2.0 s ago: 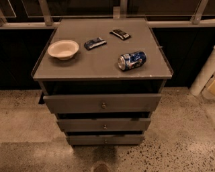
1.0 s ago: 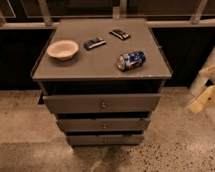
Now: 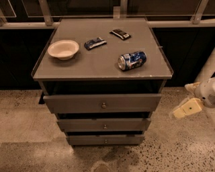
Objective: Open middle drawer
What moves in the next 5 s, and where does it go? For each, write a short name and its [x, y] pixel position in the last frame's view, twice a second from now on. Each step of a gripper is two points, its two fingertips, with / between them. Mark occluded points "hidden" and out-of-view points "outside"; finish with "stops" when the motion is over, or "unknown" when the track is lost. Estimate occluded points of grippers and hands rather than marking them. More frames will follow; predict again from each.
robot gripper: [170, 116]/[185, 86] [158, 128]/[176, 103] [145, 134]/[166, 116] [145, 137]/[166, 119] [139, 146]/[162, 127] [141, 141]/[153, 130] [143, 135]/[145, 132] [144, 135]/[145, 132] [143, 134]/[144, 132] [143, 130]/[144, 128] [142, 126]/[143, 124]

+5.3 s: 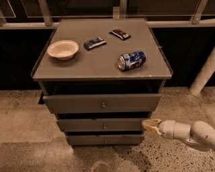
robot gripper: [142, 124]/[143, 122] [134, 125]/[135, 123] [131, 124]/[132, 122] [130, 122]/[131, 120] [128, 117]/[129, 115] [127, 113]/[128, 112] [126, 114]/[127, 112] [124, 114]/[125, 113] [123, 115]/[124, 113] [123, 116]/[124, 114] [123, 117]/[124, 115]

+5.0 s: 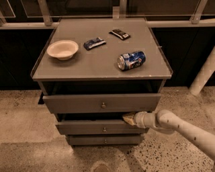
gray drawer with metal knob: [104, 124] [104, 126] [104, 129] [104, 130] [104, 134] [103, 137] stops
robot gripper: [123, 117]/[124, 115] [125, 121]/[126, 119] [127, 125]/[128, 123] [127, 127]/[128, 125] [129, 133]/[130, 131] [132, 139]/[132, 137] [136, 134]/[137, 132] [138, 126]/[138, 124] [138, 124]/[139, 122] [138, 128]/[141, 121] [136, 137]/[148, 115]

